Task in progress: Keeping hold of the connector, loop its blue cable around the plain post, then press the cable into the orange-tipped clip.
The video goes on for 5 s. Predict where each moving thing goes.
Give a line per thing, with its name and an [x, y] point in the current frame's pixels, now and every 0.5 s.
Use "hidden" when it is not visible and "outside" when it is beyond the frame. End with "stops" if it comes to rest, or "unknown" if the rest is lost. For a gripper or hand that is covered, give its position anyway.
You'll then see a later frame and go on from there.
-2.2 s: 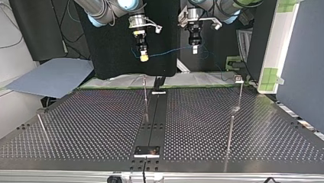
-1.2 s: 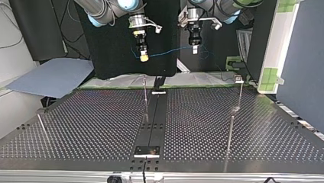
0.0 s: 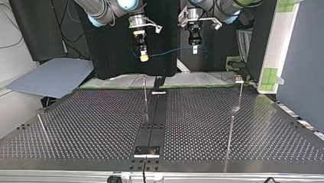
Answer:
blue cable with connector: [181, 48] [181, 48] [181, 48] [181, 47] [182, 44] [182, 46] [181, 55] [181, 63] [183, 71] [186, 82] [191, 95]
robot's left gripper: [195, 53] [195, 53] [195, 53] [195, 52] [194, 52] [194, 54] [191, 63] [197, 67] [207, 75] [216, 90] [238, 107]
robot's right gripper: [145, 58] [145, 58] [145, 58] [145, 57] [149, 45] [149, 48] [150, 57] [146, 71] [139, 80] [127, 88] [129, 94]

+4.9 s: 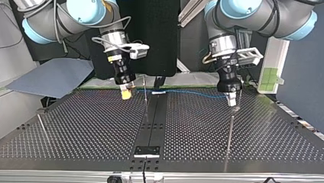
blue cable with connector: [190, 93] [196, 107] [204, 117] [206, 124] [207, 126] [206, 127] [204, 127] [202, 126] [201, 124] [200, 119] [200, 113]
robot's left gripper: [232, 104] [249, 124] [263, 138] [273, 149] [268, 148] [263, 147] [256, 142] [248, 133] [242, 129] stops
robot's right gripper: [129, 93] [130, 102] [134, 109] [136, 111] [139, 115] [139, 115] [138, 114] [144, 105] [146, 102] [148, 96] [149, 80]

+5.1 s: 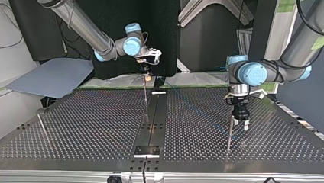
blue cable with connector: [200, 112] [198, 110] [196, 109] [193, 107] [191, 103] [190, 105] [189, 106] [188, 105] [188, 104] [188, 107] [189, 107]
robot's right gripper: [149, 77] [148, 69] [144, 63] [135, 57] [132, 48] [130, 52] [125, 58] [122, 58] [121, 54] [117, 61] [121, 58]

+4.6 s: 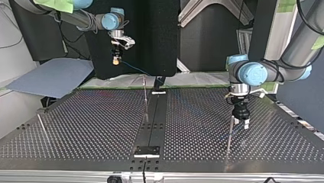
robot's left gripper: [243, 126] [243, 125] [241, 125] [243, 123] [245, 124] [242, 124] [244, 122] [243, 121] [244, 117] [258, 114] [286, 126]
robot's right gripper: [118, 61] [122, 58] stops

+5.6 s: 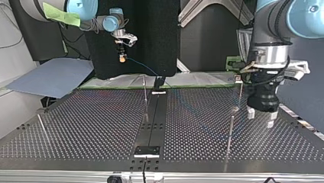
robot's left gripper: [263, 122] [242, 107] [236, 102] [233, 98] [234, 107] [235, 113] [239, 110] [238, 106] [248, 102] stops

